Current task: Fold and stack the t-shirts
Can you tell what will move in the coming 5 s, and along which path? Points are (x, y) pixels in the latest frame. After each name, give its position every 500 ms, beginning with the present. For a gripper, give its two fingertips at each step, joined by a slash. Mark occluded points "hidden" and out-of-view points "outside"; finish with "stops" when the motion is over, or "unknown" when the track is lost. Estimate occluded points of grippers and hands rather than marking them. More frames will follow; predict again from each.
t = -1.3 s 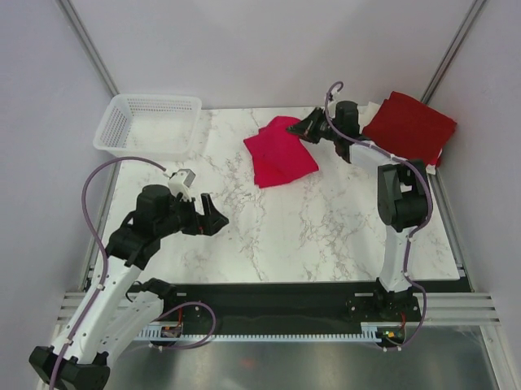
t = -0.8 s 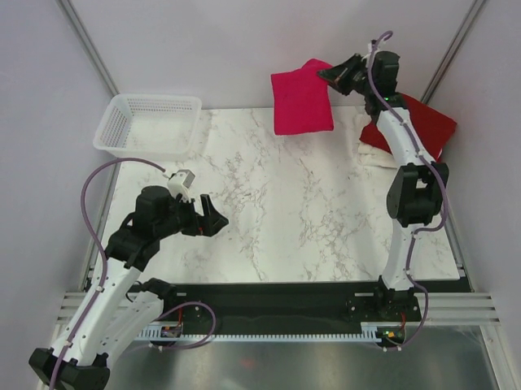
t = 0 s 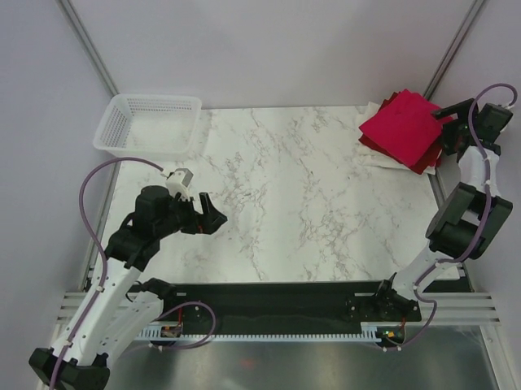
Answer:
robot's left gripper: (202, 215)/(225, 217) (202, 215)/(225, 217) (200, 214)/(223, 216) (201, 215)/(224, 216) (202, 216)/(226, 217) (200, 214)/(224, 216) (200, 214)/(223, 216) (197, 202)/(221, 205) (189, 198)/(215, 204) (170, 187)/(196, 188) (172, 188)/(197, 190)
robot's right gripper: (435, 113)/(441, 137) (455, 95)/(469, 115) (398, 95)/(405, 109) (411, 101)/(416, 115) (412, 89)/(418, 104) (488, 18)/(511, 40) (456, 101)/(483, 124) (401, 157)/(421, 175) (355, 178)/(382, 187) (344, 185)/(373, 188) (353, 187)/(381, 191)

